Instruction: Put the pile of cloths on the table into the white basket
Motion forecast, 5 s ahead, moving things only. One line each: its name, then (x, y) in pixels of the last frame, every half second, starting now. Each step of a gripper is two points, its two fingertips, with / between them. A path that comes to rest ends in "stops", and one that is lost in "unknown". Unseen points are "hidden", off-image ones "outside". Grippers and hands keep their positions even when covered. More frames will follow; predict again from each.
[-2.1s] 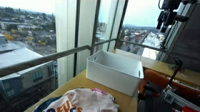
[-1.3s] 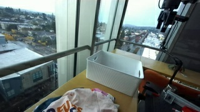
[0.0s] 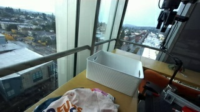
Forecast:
gripper: (158, 29)/(162, 32) (158, 29)/(162, 32) (158, 29)/(162, 32) (158, 29)/(162, 32) (158, 29)/(162, 32) (158, 29)/(162, 32) (143, 32)/(148, 36) (124, 35)/(132, 41) (97, 63)/(107, 84) (81, 87)/(89, 107) (72, 96)/outside

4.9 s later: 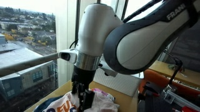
pale pink printed T-shirt: (81, 105) (81, 106) (78, 93) (76, 79) (78, 60) (95, 35) (119, 17) (121, 29) (115, 45) (111, 55) (113, 62)
dark blue garment: (58, 107) (58, 107) (64, 99) (71, 89) (80, 76) (95, 56) (109, 47) (114, 52) (113, 61) (113, 65) hidden
lilac patterned garment with strap: hidden hidden hidden hidden (93, 75) (106, 55) (120, 42) (127, 49) (124, 58) (123, 65) (123, 70)
white fluffy towel: hidden hidden hidden hidden (74, 102) (83, 94) (86, 97) stops
magenta cloth: (100, 94) (100, 94) (103, 94) (106, 94) (108, 93) stops
off-white thin cloth: (103, 105) (103, 105) (105, 105) (108, 104) (109, 104) stops
gripper: (74, 93)/(81, 110) (70, 104)/outside (70, 103)/(71, 106) (75, 74)/(76, 76) (88, 40)/(89, 41) (104, 11)/(104, 12) outside (129, 6)/(129, 7) (120, 28)/(120, 29) (115, 42)/(116, 43) (119, 52)/(119, 52)

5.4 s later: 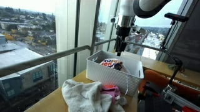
white fluffy towel: (86, 97) (86, 97) (86, 97) (85, 96) (83, 94) (82, 91) (86, 74) (93, 53) (102, 39) (109, 42) (110, 57)
magenta cloth: (109, 93) (109, 93) (109, 93) (108, 92) (108, 91) (107, 89) (105, 77) (106, 61) (113, 48) (118, 52) (122, 64)
off-white thin cloth: (109, 104) (109, 104) (109, 104) (108, 104) (106, 103) (104, 102) (98, 101) (93, 100) stops
gripper: (117, 52)/(119, 56) (106, 53)/(112, 63) (93, 80)/(102, 95) (90, 96)/(99, 110) (89, 101)/(94, 109) (90, 92)/(90, 93) (94, 64)/(94, 64) (101, 43)/(101, 43) (113, 26)/(113, 26) (115, 37)/(115, 37) (116, 57)/(116, 57)

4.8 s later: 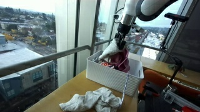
white fluffy towel: (110, 52) (109, 64) (108, 66) (107, 67) (111, 66) stops
magenta cloth: (120, 60) (124, 69) (123, 70) (121, 70) (123, 71) (123, 71) hidden hidden hidden hidden (123, 71)
gripper: (116, 49)/(116, 49) (116, 69)/(116, 69) (114, 79)/(115, 80) (112, 71)/(114, 75) (112, 50)/(115, 57) (107, 54)/(113, 63) (104, 77)/(118, 89) (109, 86)/(125, 93) (114, 91)/(128, 95) (117, 95)/(124, 96) (116, 89)/(116, 89)

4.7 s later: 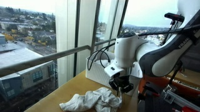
lilac patterned garment with strap: (122, 74) (121, 73) (120, 69) (121, 69) (122, 69) (122, 68) (122, 68) (122, 68) hidden hidden hidden
off-white thin cloth: (93, 100) (93, 100) (93, 100) (93, 100) (93, 100) (93, 100) (93, 100) (93, 101) (92, 102) (92, 101) (101, 83)
gripper: (118, 95)/(121, 95) (114, 84)/(115, 84) (116, 67)/(116, 67) (123, 59)/(123, 59) (123, 62)/(128, 64) (117, 55)/(127, 60) (104, 77)/(118, 83) (95, 93)/(110, 100) (96, 104)/(108, 111) (99, 103)/(103, 105) (101, 75)/(102, 76)

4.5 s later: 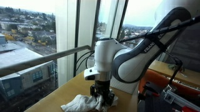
off-white thin cloth: (92, 102) (100, 84) (108, 66) (116, 50) (120, 55) (122, 59) (121, 66) (119, 69) (119, 68) (120, 67) (120, 67)
gripper: (98, 103)/(103, 106) (100, 77)/(102, 78) (109, 51)/(110, 52) (118, 45)/(119, 46) (122, 51)/(123, 52) (124, 55)/(125, 56) (121, 72)/(122, 73) (119, 77)/(120, 79) (116, 72)/(121, 77) (113, 60)/(119, 65) (113, 50)/(117, 56)

